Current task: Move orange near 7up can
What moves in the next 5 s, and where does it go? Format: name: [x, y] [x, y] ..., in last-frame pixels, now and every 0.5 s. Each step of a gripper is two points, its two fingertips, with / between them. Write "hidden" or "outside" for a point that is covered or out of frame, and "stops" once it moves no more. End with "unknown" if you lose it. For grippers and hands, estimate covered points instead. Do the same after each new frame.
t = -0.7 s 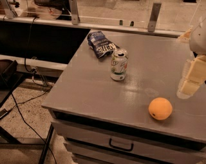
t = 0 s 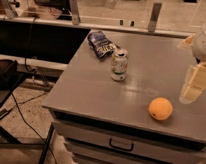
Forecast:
orange: [160, 109] [160, 109] [160, 109] [160, 109] [160, 109] [159, 110] [159, 109] [158, 105] [154, 94] [151, 82] [150, 79]
robot gripper: [178, 45]/[183, 101] [172, 56]/[178, 112] [165, 67]/[173, 123] [159, 77]/[168, 129] [154, 87]/[162, 128] [150, 98]/[155, 126] [148, 101]/[153, 124] [147, 98]/[151, 117] [144, 88]/[147, 103] [141, 77]/[144, 90] [140, 74]/[143, 87]

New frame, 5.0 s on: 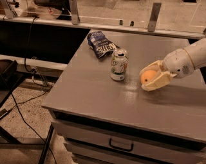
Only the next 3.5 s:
orange: [150, 79] [146, 77] [142, 76] [139, 76] [138, 76] [137, 76] [134, 78] [134, 78]
robot gripper: [140, 74]/[143, 87] [137, 71]/[138, 85] [134, 69]/[133, 84] [132, 68]/[130, 83] [131, 68]/[128, 83] [132, 65]/[129, 87] [137, 57]/[132, 96] [140, 54]/[135, 93]

